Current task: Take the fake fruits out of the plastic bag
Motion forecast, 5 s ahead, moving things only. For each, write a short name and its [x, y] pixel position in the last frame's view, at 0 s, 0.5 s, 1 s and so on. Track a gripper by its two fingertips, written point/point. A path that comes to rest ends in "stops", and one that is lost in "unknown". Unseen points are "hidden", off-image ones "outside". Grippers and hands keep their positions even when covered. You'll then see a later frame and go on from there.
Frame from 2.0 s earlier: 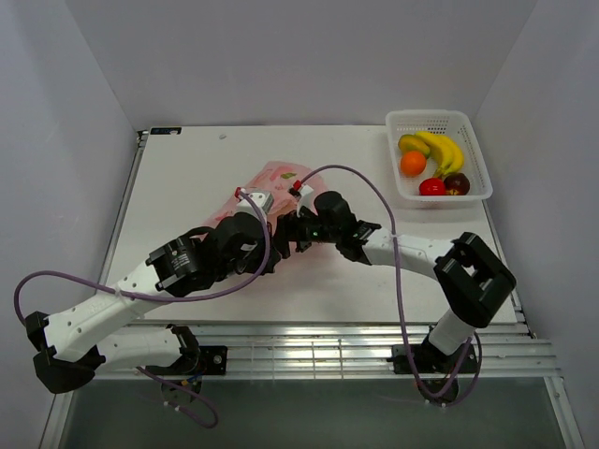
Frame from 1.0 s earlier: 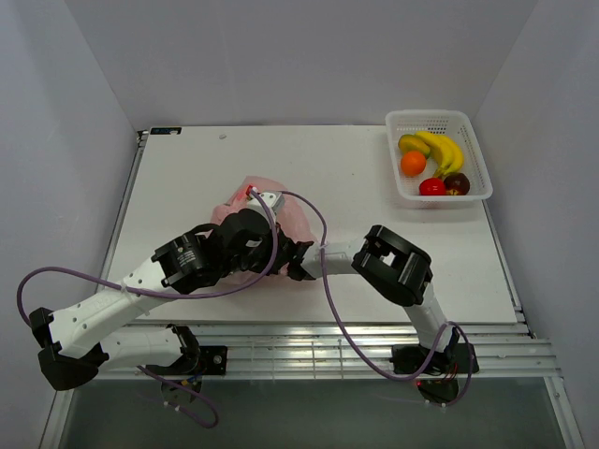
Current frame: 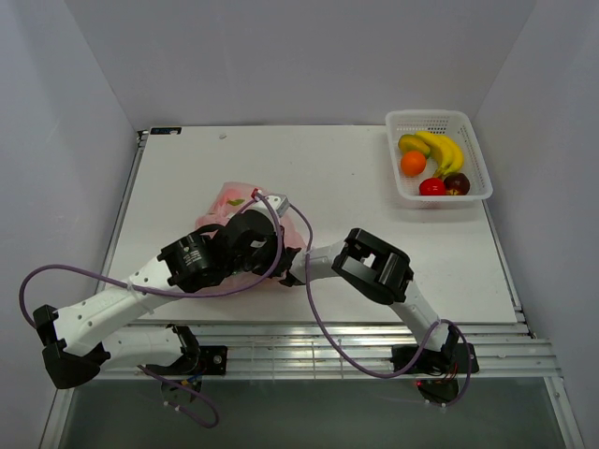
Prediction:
pink plastic bag: [249, 234] [265, 227] [296, 222] [325, 220] [346, 218] [321, 207] [301, 199] [321, 203] [341, 207] [330, 207] [329, 211]
round yellow-green fruit: hidden hidden [333, 220] [331, 227] [334, 220] [328, 201] [329, 192] [343, 184] [358, 175] [361, 207] [365, 227]
oblong yellow mango: hidden hidden hidden hidden hidden hidden hidden hidden [324, 214] [311, 216] [306, 217]
robot's left gripper: [291, 263]/[291, 263] [284, 263]/[284, 263] [288, 261]/[288, 261] [307, 248]/[307, 248] [307, 246]/[307, 246] [299, 238]/[299, 238] [262, 181]/[262, 181] [258, 214]/[258, 214] [296, 226]/[296, 226] [291, 220]/[291, 220] [280, 223]/[280, 223]
robot's right gripper: [211, 269]/[222, 257] [255, 258]/[270, 247] [346, 210]/[367, 206] [330, 215]/[342, 201] [340, 233]/[338, 207] [333, 217]/[328, 196] [331, 201]/[332, 183] [349, 217]/[362, 208] [355, 182]/[363, 176] [357, 217]/[369, 207] [363, 231]/[376, 221]

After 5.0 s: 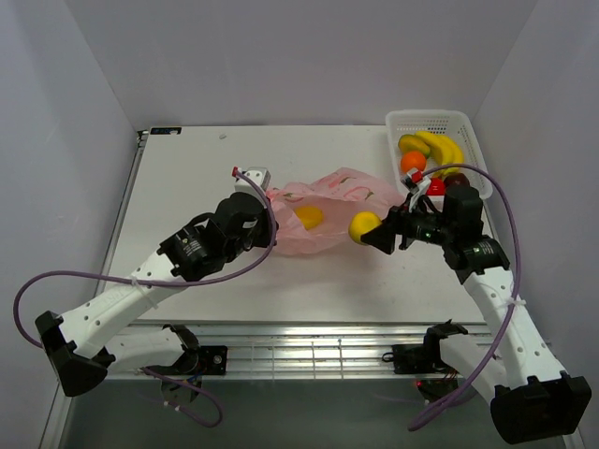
pink plastic bag: [329, 211] [328, 210] [326, 215] [356, 207] [367, 203] [371, 202] [370, 201] [365, 203] [358, 211] [354, 212] [351, 208]
round yellow-green fruit: [365, 228] [355, 247] [356, 219] [396, 159] [417, 156] [430, 161] [434, 158] [431, 152] stops
oblong yellow mango: [306, 217] [300, 209] [321, 215] [329, 206] hidden hidden hidden hidden [321, 196] [319, 201] hidden
robot's left gripper: [277, 224]/[277, 224] [271, 233]/[271, 233] [272, 233]/[272, 233] [301, 237]/[301, 237] [333, 236]/[333, 236] [339, 239]/[339, 239] [337, 237]/[337, 237] [328, 226]/[328, 226] [318, 214]/[318, 214] [318, 230]/[318, 230] [321, 246]/[321, 246]
robot's right gripper: [362, 236]/[374, 225] [358, 259]/[358, 247] [359, 225]/[360, 217] [393, 156]/[399, 164] [448, 158]/[446, 177] [450, 161]/[443, 186] [431, 147]/[424, 170] [396, 189]/[391, 206] [353, 215]/[372, 210] [337, 239]/[361, 236] [335, 229]/[359, 231]

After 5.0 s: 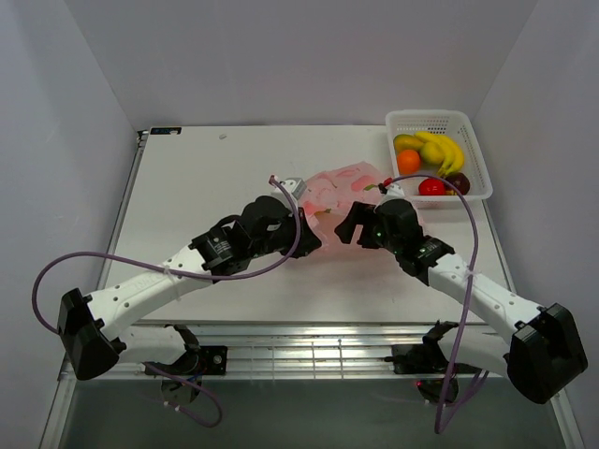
pink plastic bag: [352, 208] [332, 209] [322, 222] [303, 238] [311, 221] [294, 214] [272, 220] [274, 219] [279, 218] stops
oblong yellow mango: hidden hidden hidden hidden hidden hidden hidden hidden hidden [300, 254] [320, 221]
robot's left gripper: [321, 243]/[321, 243] [320, 253]/[320, 253] [305, 262]/[305, 262] [259, 285]/[259, 285] [288, 271]/[288, 271] [308, 265]/[308, 265] [315, 267]/[315, 267] [318, 270]/[318, 270] [289, 263]/[289, 263] [269, 265]/[269, 265] [251, 276]/[280, 280]
robot's right gripper: [336, 229]/[361, 232] [313, 226]/[337, 215] [305, 247]/[329, 236] [316, 250]/[340, 243] [278, 234]/[302, 231] [252, 221]/[275, 227] [229, 226]/[249, 231] [227, 227]/[238, 230] [263, 241]/[275, 242] [297, 248]/[309, 244] [319, 217]/[332, 205]

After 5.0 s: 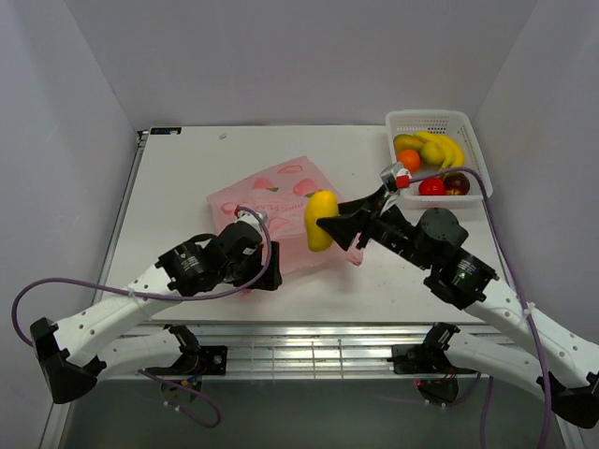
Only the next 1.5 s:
oblong yellow mango: [320, 221] [401, 152] [410, 161] [416, 167]
robot's left gripper: [251, 276]/[280, 280] [227, 213]/[262, 210] [202, 198]/[235, 188] [188, 216]/[220, 204]
robot's right gripper: [319, 217]/[332, 205] [399, 144]/[417, 144] [424, 144]/[451, 150] [440, 187]/[472, 196]

